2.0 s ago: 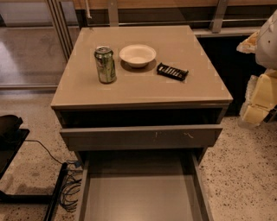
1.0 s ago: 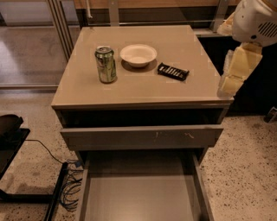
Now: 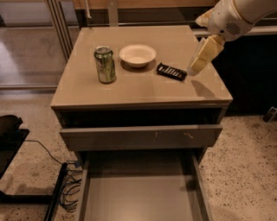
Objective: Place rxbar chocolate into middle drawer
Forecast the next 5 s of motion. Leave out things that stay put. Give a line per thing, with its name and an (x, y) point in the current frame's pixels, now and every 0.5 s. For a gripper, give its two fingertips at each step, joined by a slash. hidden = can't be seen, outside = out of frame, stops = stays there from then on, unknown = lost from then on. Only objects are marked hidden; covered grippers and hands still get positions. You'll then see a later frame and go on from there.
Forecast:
black rxbar chocolate bar: (173, 72) (173, 72) (173, 72) (173, 72) (173, 72) (173, 72) (173, 72) (172, 74) (172, 76) (172, 76) (182, 78)
robot gripper with yellow fingers: (190, 73)/(197, 21) (188, 75)/(195, 24) (183, 79)/(190, 33) (178, 83)/(186, 43) (175, 86)/(183, 50) (173, 87)/(180, 56) (171, 85)/(175, 64) (171, 83)/(173, 68) (171, 82)/(173, 70) (172, 82)/(173, 70) (181, 85)/(182, 71)

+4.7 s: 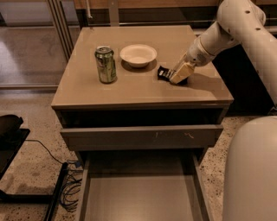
black rxbar chocolate bar: (173, 76) (186, 79) (195, 93) (194, 121) (189, 143) (183, 148) (174, 160) (163, 169) (160, 170) (152, 176) (147, 180)
robot gripper with yellow fingers: (172, 82)/(173, 70) (186, 86)/(186, 72) (193, 101)/(196, 83) (191, 130)/(195, 111) (186, 151)/(190, 133) (181, 157)/(185, 138) (171, 167)/(175, 150) (161, 177)/(165, 161) (158, 177)/(163, 161) (150, 184)/(154, 169) (145, 188)/(148, 173)

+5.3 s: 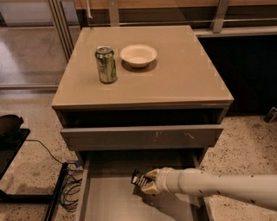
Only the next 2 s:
black rxbar chocolate bar: (144, 182) (146, 182) (149, 183) (149, 182) (151, 179)
robot gripper with yellow fingers: (142, 189)/(146, 175) (143, 189)/(147, 175) (146, 190)/(150, 177) (146, 189)/(150, 176) (147, 185)/(151, 173)

